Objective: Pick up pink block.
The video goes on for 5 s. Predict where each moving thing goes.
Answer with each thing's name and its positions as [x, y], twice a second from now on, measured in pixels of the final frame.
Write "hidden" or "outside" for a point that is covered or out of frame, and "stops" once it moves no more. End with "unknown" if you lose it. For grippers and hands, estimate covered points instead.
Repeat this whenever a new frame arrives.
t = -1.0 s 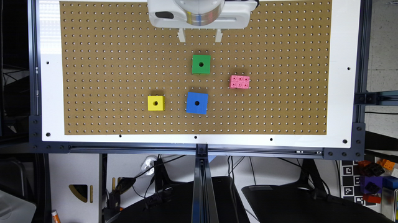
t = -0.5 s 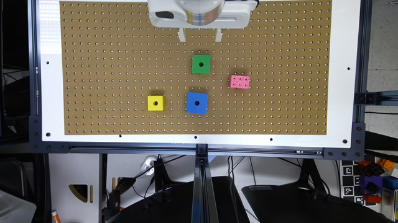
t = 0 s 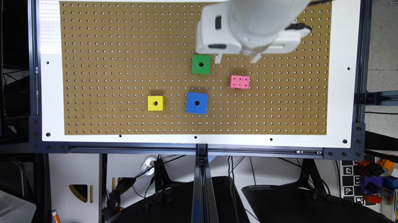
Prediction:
gripper: [235, 56] [239, 68] [254, 65] [247, 71] [242, 74] [241, 79] [241, 82] [248, 87] [248, 86] stops

